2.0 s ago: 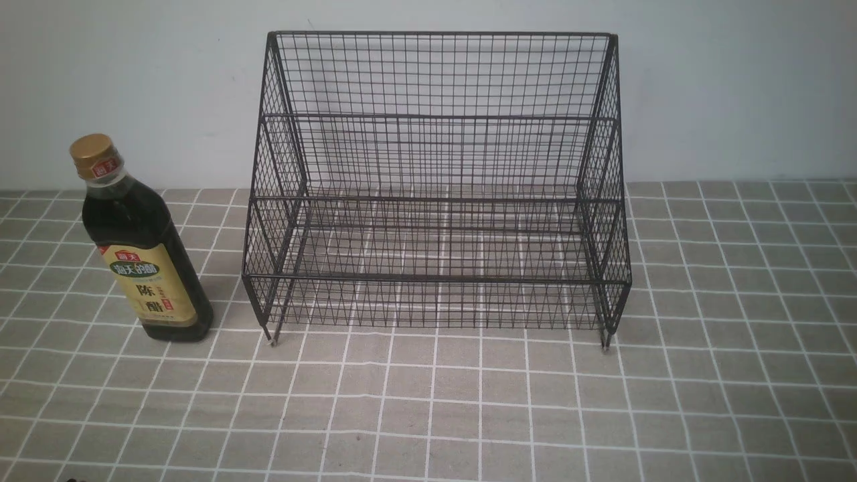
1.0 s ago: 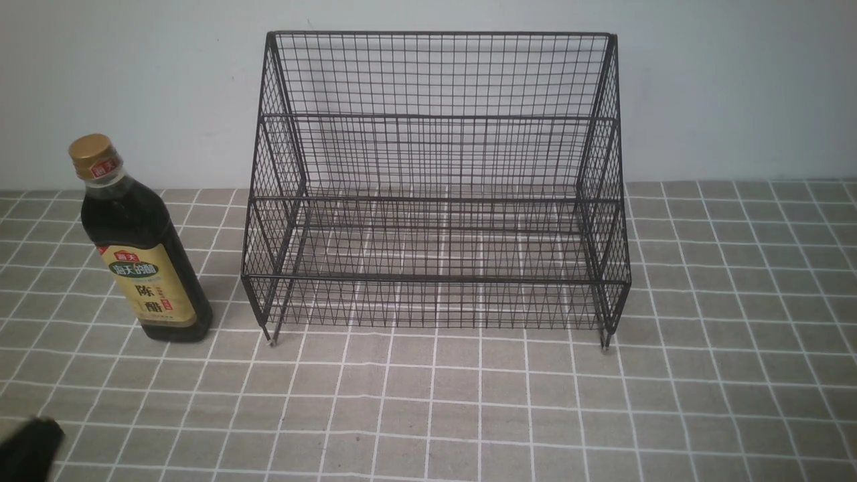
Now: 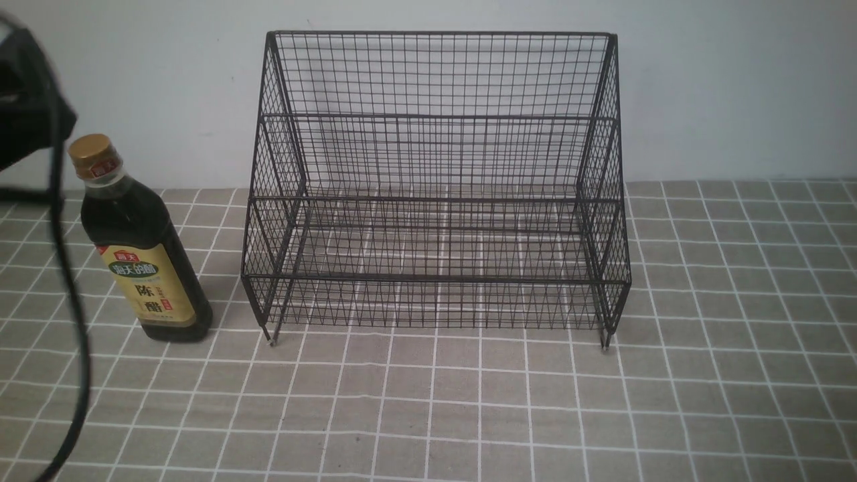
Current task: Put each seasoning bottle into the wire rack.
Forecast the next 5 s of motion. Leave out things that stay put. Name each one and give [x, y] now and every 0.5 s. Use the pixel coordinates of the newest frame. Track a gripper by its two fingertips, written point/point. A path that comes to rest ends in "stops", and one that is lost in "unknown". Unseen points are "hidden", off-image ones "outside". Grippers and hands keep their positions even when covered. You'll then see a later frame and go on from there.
dark vinegar bottle with yellow label: [142, 246] [142, 246] [136, 226] [122, 174] [138, 56] [252, 58] [280, 122] [288, 142] [302, 157] [327, 164] [322, 165]
black robot gripper: [16, 47]/[70, 115] [32, 126]/[127, 107] [41, 132]/[138, 120] [50, 72]/[110, 60] outside outside [233, 29]/[285, 20] [244, 39]/[297, 25] [214, 32]/[300, 20] outside outside

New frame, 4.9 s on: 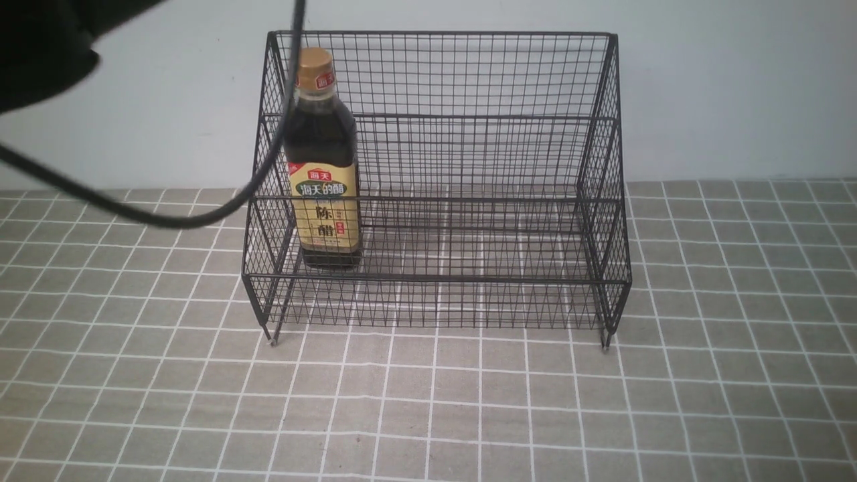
black robot gripper: outside outside outside [270, 161]/[279, 175] outside outside outside outside outside [39, 479]/[54, 479] [38, 479]/[53, 479]

